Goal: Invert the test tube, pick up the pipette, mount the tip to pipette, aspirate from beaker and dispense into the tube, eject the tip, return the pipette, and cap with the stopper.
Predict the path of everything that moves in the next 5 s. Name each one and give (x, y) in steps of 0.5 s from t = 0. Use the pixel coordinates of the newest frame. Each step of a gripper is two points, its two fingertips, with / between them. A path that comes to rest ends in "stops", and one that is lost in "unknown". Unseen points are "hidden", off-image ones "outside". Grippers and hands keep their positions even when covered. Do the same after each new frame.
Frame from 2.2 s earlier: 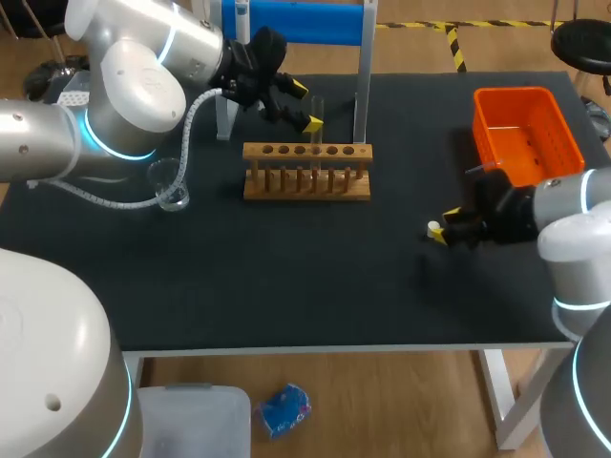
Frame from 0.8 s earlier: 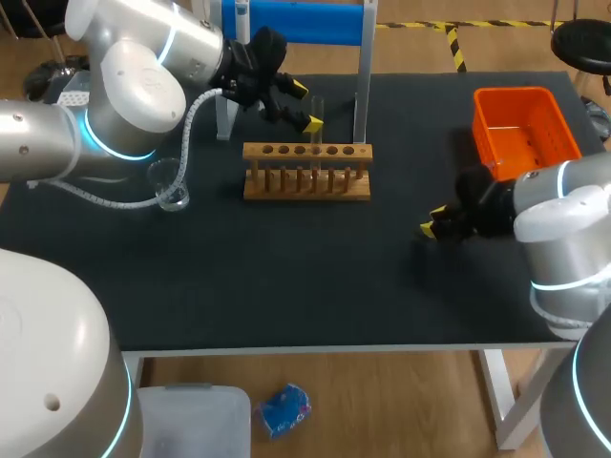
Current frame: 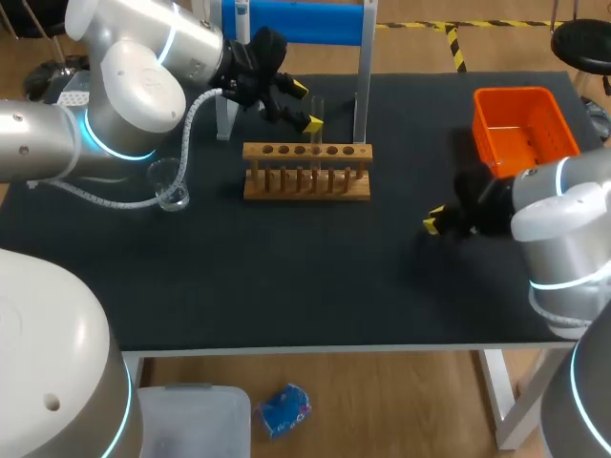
robot's right gripper: (423, 225)/(427, 220) (422, 204)/(425, 197) (413, 153)/(414, 145) (373, 101)/(375, 93) (354, 92)/(355, 84) (353, 93)/(354, 85) (342, 92)/(343, 84) (327, 91)/(328, 83) (318, 93)/(319, 85) (313, 93)/(313, 86) (311, 97)/(311, 89)

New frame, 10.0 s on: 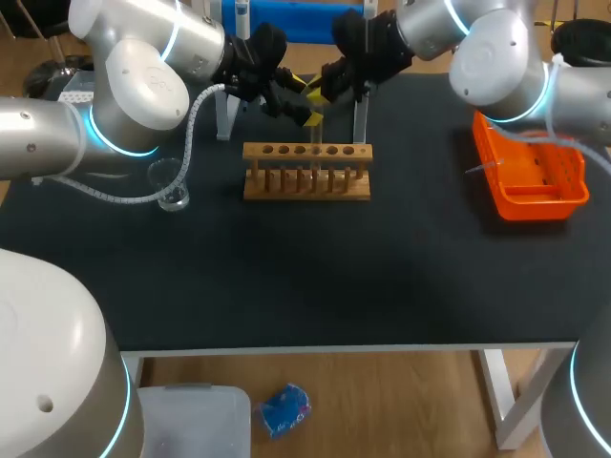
robot's right gripper: (307, 100)/(307, 93) (306, 104)/(307, 97) (307, 107)/(307, 100) (307, 106)/(308, 99) (307, 108)/(308, 98) (310, 101)/(311, 94) (311, 108)/(312, 100) (309, 109)/(310, 92) (313, 96)/(314, 79) (321, 85)/(321, 84) (326, 84)/(326, 84)

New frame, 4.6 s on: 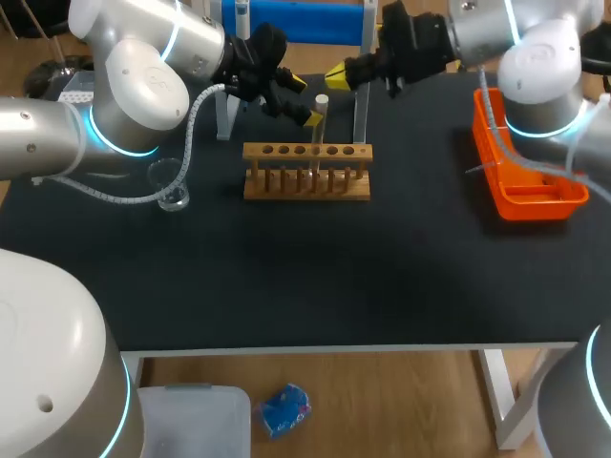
robot's right gripper: (324, 84)/(324, 83) (326, 84)/(326, 84) (326, 84)/(326, 84) (326, 84)/(326, 84) (326, 84)/(326, 84) (319, 88)/(319, 88) (313, 91)/(313, 91) (312, 94)/(312, 94) stops

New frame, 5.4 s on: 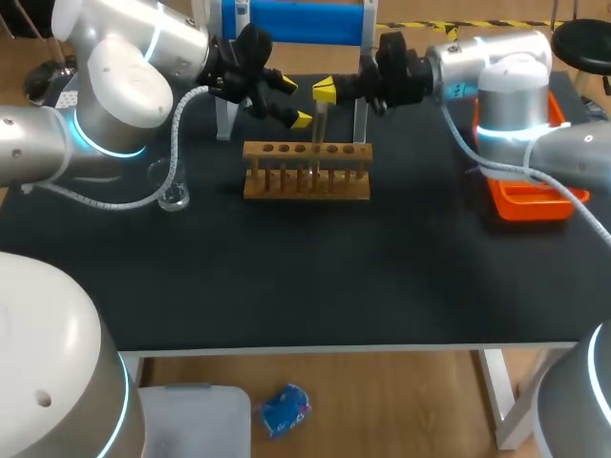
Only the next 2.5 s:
robot's right gripper: (310, 94)/(310, 94) (311, 91)/(311, 91) (309, 87)/(309, 87) (316, 79)/(316, 78) (352, 102)/(347, 79) (370, 122)/(363, 90)

